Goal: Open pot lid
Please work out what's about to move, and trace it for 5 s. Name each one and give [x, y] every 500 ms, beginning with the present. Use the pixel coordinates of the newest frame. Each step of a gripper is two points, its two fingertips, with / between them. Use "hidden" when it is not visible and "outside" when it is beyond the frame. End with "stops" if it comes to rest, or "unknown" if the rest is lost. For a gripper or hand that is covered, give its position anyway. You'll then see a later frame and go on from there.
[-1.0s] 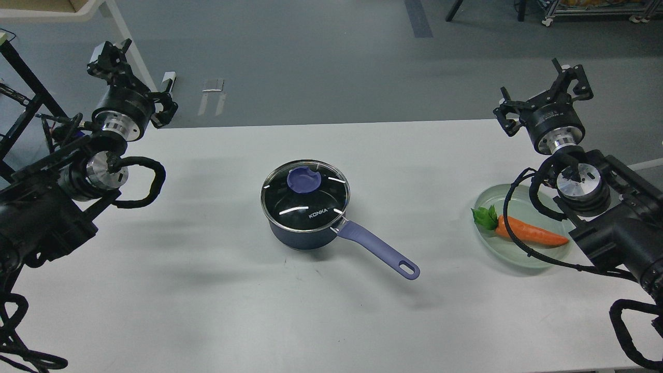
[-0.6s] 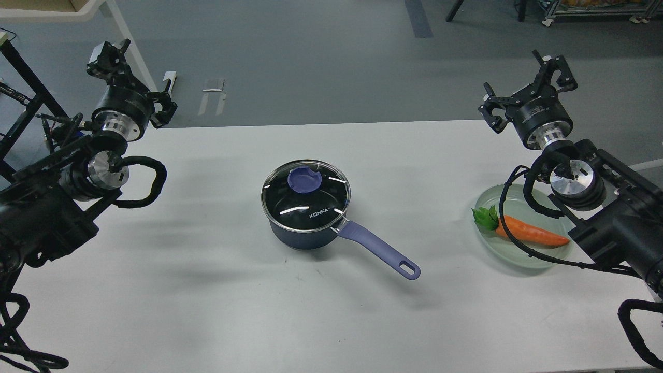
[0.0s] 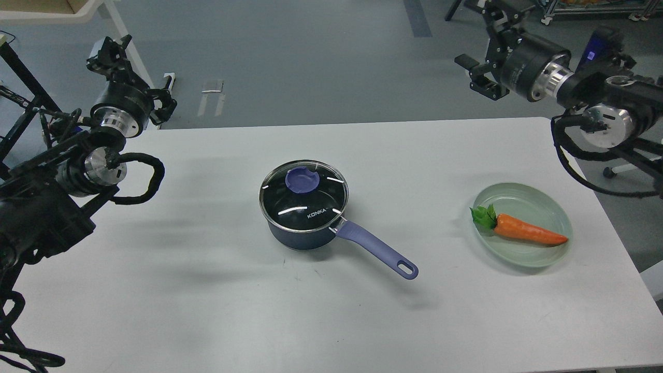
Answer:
glass pot lid with purple knob: [305, 195] [305, 195] [305, 195] [304, 195] [302, 197] [304, 196] [307, 195] [308, 194] [309, 194] [255, 161] [156, 187]
robot's left gripper: [124, 38]/[162, 75] [128, 40]/[165, 78] [128, 41]/[164, 79] [122, 37]/[158, 76] [177, 21]/[197, 65] [318, 88]/[290, 90] [329, 175]/[305, 145] [326, 187]/[305, 158] [323, 186]/[314, 173] [249, 134]/[237, 122] [157, 183]/[143, 174]
robot's right gripper: [457, 5]/[452, 55] [349, 138]/[384, 129] [350, 242]/[369, 223] [372, 261]/[386, 246] [373, 258]/[379, 252] [375, 257]/[381, 251] stops

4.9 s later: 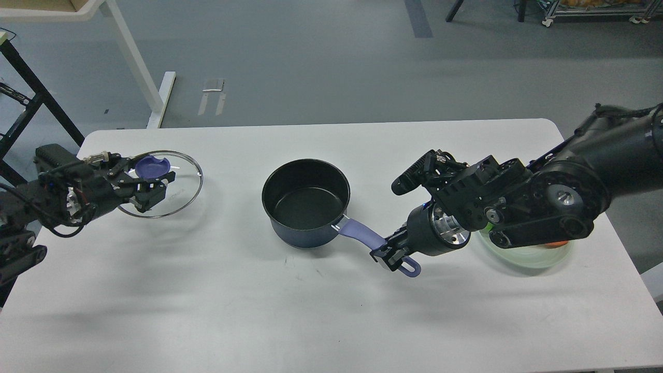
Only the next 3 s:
glass pot lid with purple knob: [159, 183] [143, 206] [141, 208] stops
robot's left gripper: [166, 173]/[152, 164] [152, 200]/[133, 190] [150, 195]/[114, 180] [126, 108]/[90, 116] [132, 40]/[125, 75] [153, 58]/[171, 96] [130, 59]/[166, 92]
robot's right gripper: [375, 254]/[381, 248] [379, 254]/[385, 248] [375, 257]/[387, 244] [357, 243]/[387, 217] [378, 81]/[404, 100] [486, 32]/[469, 76] [526, 50]/[482, 83]

